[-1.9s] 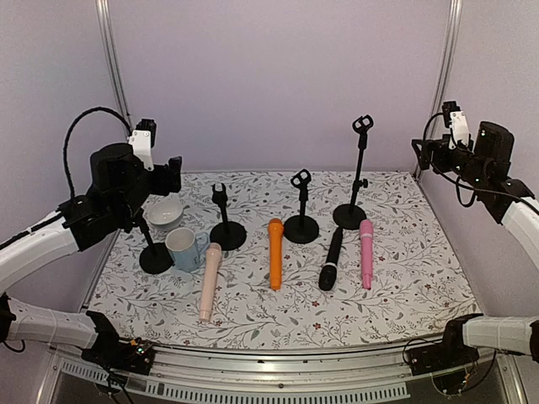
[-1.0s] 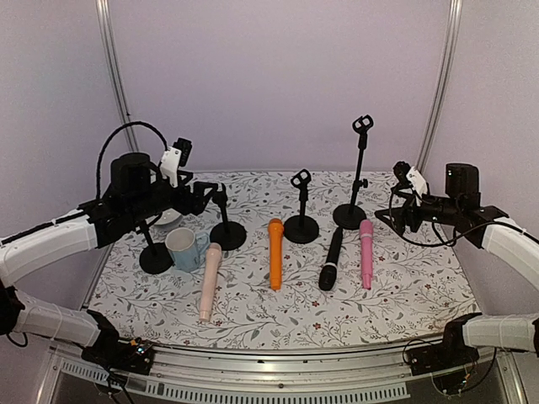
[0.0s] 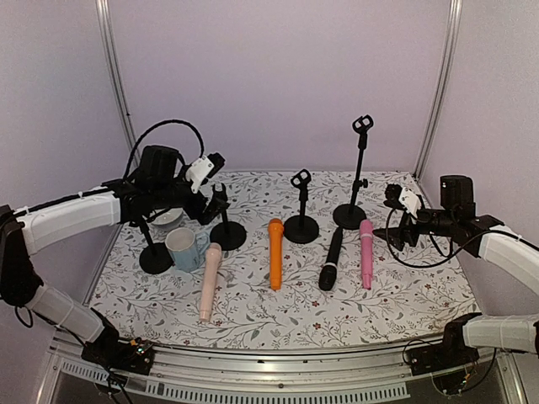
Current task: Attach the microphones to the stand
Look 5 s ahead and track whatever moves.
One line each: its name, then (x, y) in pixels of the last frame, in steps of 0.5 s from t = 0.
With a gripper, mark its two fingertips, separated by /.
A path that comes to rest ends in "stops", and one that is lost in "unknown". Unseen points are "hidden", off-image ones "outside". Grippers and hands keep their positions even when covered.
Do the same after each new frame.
short black microphone stand: (226, 221) (226, 221) (228, 222) (243, 229) (246, 234) (247, 241) (247, 248) (247, 253) (242, 249) (242, 252) (241, 256)
robot's left gripper: (207, 181)/(228, 205) (220, 184)/(231, 205) (228, 192)/(234, 205) (243, 198)/(251, 208) (245, 198)/(258, 203) (242, 204)/(256, 207) (239, 220)/(254, 223) (234, 217)/(249, 218) (226, 208)/(240, 206) (225, 216)/(237, 212) (225, 221)/(235, 215)
robot's right gripper: (374, 232)/(384, 204) (370, 239)/(379, 212) (368, 244)/(376, 217) (368, 244)/(376, 218) (366, 246)/(374, 220) (365, 247)/(373, 221) (336, 254)/(339, 232) (285, 267)/(287, 244) (251, 262)/(256, 241) (248, 257)/(251, 246) (248, 259)/(251, 247)

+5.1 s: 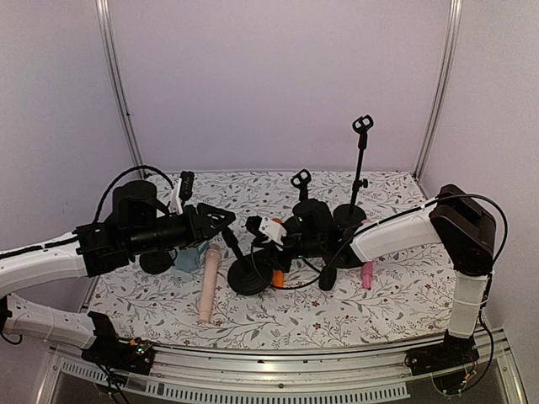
short black microphone stand: (240, 257) (237, 257) (239, 264) (254, 261) (269, 257) stops
pink microphone: (366, 253) (366, 253) (366, 253) (366, 253) (366, 253) (366, 253) (366, 253) (366, 253) (368, 253) (376, 246) (388, 225)
orange microphone: (276, 253) (276, 253) (276, 253) (281, 253) (288, 252) stops
robot's left gripper: (225, 222)/(234, 215) (222, 224)/(233, 219) (234, 235)/(246, 231) (250, 231)/(263, 227) (267, 229)/(280, 223) (251, 226)/(281, 221) (236, 172)/(264, 182) (250, 167)/(275, 185) (228, 154)/(254, 170) stops
robot's right gripper: (248, 258)/(252, 247) (270, 223)/(279, 194) (331, 234)/(343, 210) (335, 236)/(346, 210) (336, 239)/(347, 211) (340, 234)/(352, 207) (355, 206)/(374, 191) (356, 231)/(375, 222) (359, 244)/(375, 237) (364, 247)/(375, 244) (378, 225)/(386, 223)

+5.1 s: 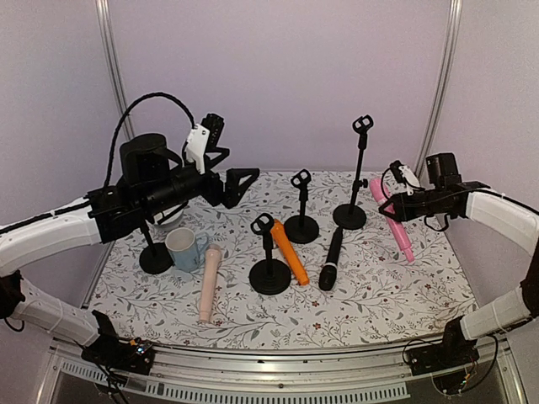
pink microphone: (392, 219) (391, 186) (382, 165) (375, 159) (367, 149) (366, 149) (366, 151) (355, 146) (348, 171) (341, 180) (336, 186)
robot's left gripper: (231, 152)/(260, 172) (320, 182)/(347, 211) (357, 196)/(377, 226) (364, 177)/(379, 195) (369, 177)/(388, 183) (371, 177)/(386, 181) (374, 180)/(386, 184) (361, 185)/(367, 190) (332, 210)/(335, 218) (319, 214)/(322, 223) (317, 213)/(321, 222)
robot's right gripper: (380, 210)/(387, 208) (384, 179)/(383, 174) (377, 159)/(369, 154) (362, 148)/(358, 145) (357, 138)/(356, 136) (356, 137)/(357, 135) (356, 137)/(357, 135) (373, 138)/(372, 129) (383, 144)/(371, 124) (361, 167)/(351, 147) (357, 176)/(347, 157)

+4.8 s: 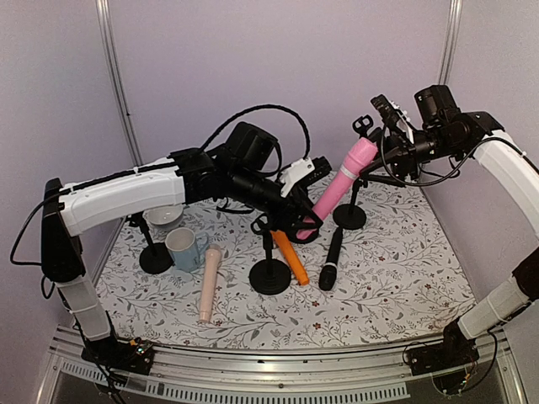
pink microphone: (336, 187) (335, 186) (335, 186) (335, 185) (335, 177) (335, 166) (335, 158) (321, 170) (309, 175) (297, 186) (289, 194)
robot's left gripper: (318, 214)/(322, 223) (318, 214)/(321, 223) (318, 213)/(321, 223) (311, 207)/(318, 223) (236, 212)/(251, 223) (243, 243)/(259, 251) (263, 236)/(278, 241) (267, 233)/(275, 235) stops
robot's right gripper: (359, 175)/(350, 156) (351, 171)/(345, 159) (351, 170)/(343, 157) (348, 167)/(342, 157) (352, 162)/(347, 153) (347, 150)/(347, 141) (347, 142)/(348, 133) (332, 155)/(332, 144) (317, 163)/(317, 150) (302, 180)/(302, 165) (296, 194)/(295, 175)

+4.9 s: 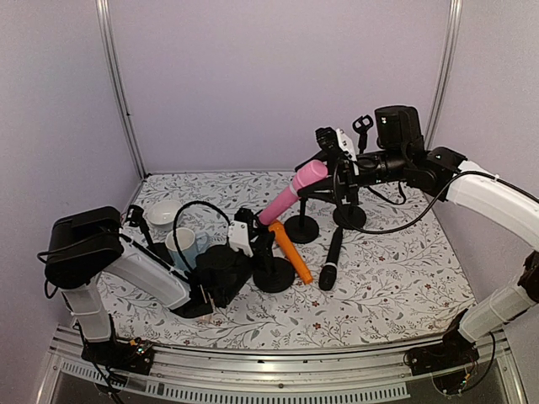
short black microphone stand: (270, 255) (270, 255) (270, 254) (267, 256) (265, 257) (262, 256) stops
pink microphone: (290, 194) (286, 194) (280, 196) (287, 200) (291, 208) (282, 204) (278, 204) (282, 210) (283, 213) (287, 217) (284, 213)
robot's left gripper: (266, 232)/(274, 234) (265, 231)/(273, 233) (264, 231)/(272, 232) (264, 233)/(272, 235) (264, 235)/(272, 237) (260, 233)/(268, 235) (258, 233)/(266, 235) (255, 233)/(269, 237) (255, 233)/(263, 235) (260, 234)/(268, 236) (260, 233)/(268, 235)
robot's right gripper: (296, 192)/(295, 174) (290, 195)/(289, 177) (282, 196)/(284, 180) (292, 202)/(294, 185) (296, 218)/(297, 199) (281, 216)/(282, 199) (276, 213)/(278, 196) (286, 223)/(289, 206) (287, 224)/(290, 207) (301, 229)/(303, 212) (298, 224)/(298, 206)

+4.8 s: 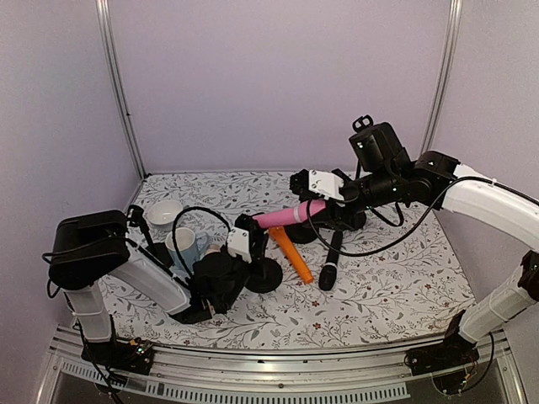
short black microphone stand: (259, 256) (260, 256) (260, 256) (260, 256) (260, 256) (274, 263) (280, 266) (282, 270) (284, 273) (276, 271) (270, 264)
pink microphone: (286, 215) (279, 212) (272, 213) (264, 215) (260, 216) (276, 224) (301, 230) (307, 234) (313, 238) (298, 235) (278, 232)
robot's left gripper: (260, 233)/(268, 236) (260, 232)/(268, 235) (259, 232)/(267, 234) (259, 232)/(267, 234) (260, 232)/(268, 234) (277, 239)/(284, 243) (290, 241)/(297, 247) (318, 229)/(323, 236) (312, 244)/(316, 251) (283, 247)/(288, 253) (273, 236)/(285, 244)
robot's right gripper: (301, 228)/(301, 210) (292, 220)/(291, 203) (281, 224)/(281, 207) (273, 227)/(274, 211) (270, 228)/(271, 213) (283, 244)/(284, 213) (360, 219)/(365, 194) (384, 209)/(392, 196) (387, 198)/(392, 185) (353, 194)/(354, 177) (318, 216)/(316, 193)

